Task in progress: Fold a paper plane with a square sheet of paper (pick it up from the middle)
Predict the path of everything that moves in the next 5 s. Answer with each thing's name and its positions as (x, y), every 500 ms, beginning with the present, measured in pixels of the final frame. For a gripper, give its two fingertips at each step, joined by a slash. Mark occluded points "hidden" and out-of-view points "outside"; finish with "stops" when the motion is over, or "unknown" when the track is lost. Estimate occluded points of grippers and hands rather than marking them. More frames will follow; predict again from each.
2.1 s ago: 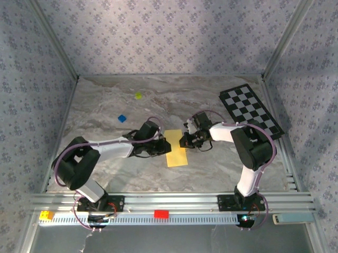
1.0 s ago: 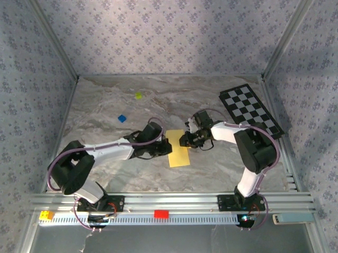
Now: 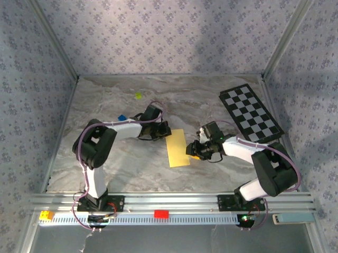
robot's left gripper: (170, 134)/(170, 134) (170, 137)/(170, 137) (170, 137)/(170, 137) (170, 137)/(170, 137) (172, 137)/(172, 137) (171, 137)/(173, 136) (170, 130)/(178, 128) (162, 139)/(170, 140) (159, 141)/(167, 142) (165, 146)/(173, 149) (183, 154)/(190, 160)
robot's right gripper: (186, 154)/(191, 156) (185, 156)/(191, 159) (183, 155)/(189, 158) (182, 150)/(187, 154) (183, 149)/(185, 151) (184, 149)/(184, 150) stops

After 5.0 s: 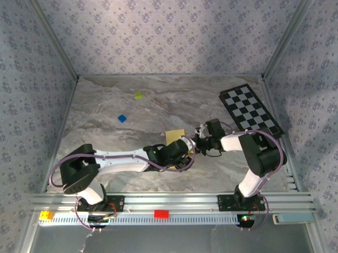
robot's left gripper: (183, 154)/(190, 160) (182, 158)/(190, 166) (182, 157)/(186, 161) (184, 159)/(184, 159) (182, 154)/(182, 154) (183, 153)/(183, 153) (183, 153)/(183, 153) (181, 154)/(181, 154) (181, 154)/(181, 154) (176, 151)/(176, 151) (173, 154)/(173, 154)
robot's right gripper: (183, 148)/(183, 148) (183, 148)/(184, 149) (183, 148)/(184, 148) (185, 146)/(187, 148) (194, 140)/(199, 144) (190, 153)/(190, 153) (187, 160)/(188, 160) (190, 159)/(190, 159) (185, 156)/(185, 156) stops

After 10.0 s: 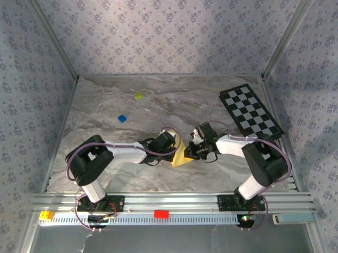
robot's right gripper: (184, 156)/(185, 157) (181, 150)/(181, 150) (181, 149)/(181, 149) (181, 147)/(181, 147) (181, 147)/(181, 147) (181, 146)/(181, 146) (178, 146)/(178, 146) (179, 149)/(179, 149) (180, 145)/(180, 145) (182, 146)/(182, 146) (181, 142)/(181, 142)

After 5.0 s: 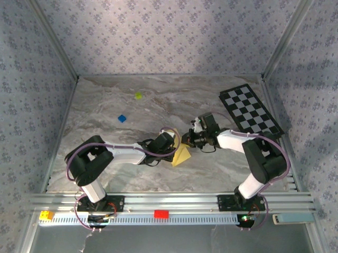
robot's left gripper: (172, 153)/(172, 153) (172, 153)/(172, 153) (166, 149)/(171, 149) (175, 153)/(175, 153) (179, 155)/(179, 155) (177, 158)/(177, 158) (178, 160)/(178, 160) (177, 159)/(177, 159) (177, 160)/(178, 160) (176, 164)/(177, 164) (178, 165)/(178, 164)
robot's right gripper: (180, 142)/(180, 142) (178, 150)/(178, 150) stops

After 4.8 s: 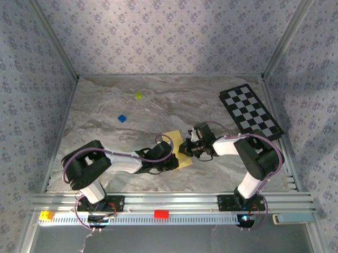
robot's left gripper: (177, 165)/(178, 164) (177, 165)/(177, 165) (176, 163)/(177, 163) (173, 149)/(174, 148) (179, 148)/(179, 148) (175, 152)/(175, 152) (177, 153)/(177, 153) (177, 155)/(177, 155) stops
robot's right gripper: (179, 152)/(179, 152) (179, 152)/(179, 152) (179, 152)/(179, 152) (179, 152)/(179, 152) (179, 152)/(179, 152) (179, 151)/(180, 151) (180, 151)/(180, 151) (182, 148)/(182, 148) (185, 149)/(185, 149) (186, 146)/(186, 146) (184, 149)/(184, 149)

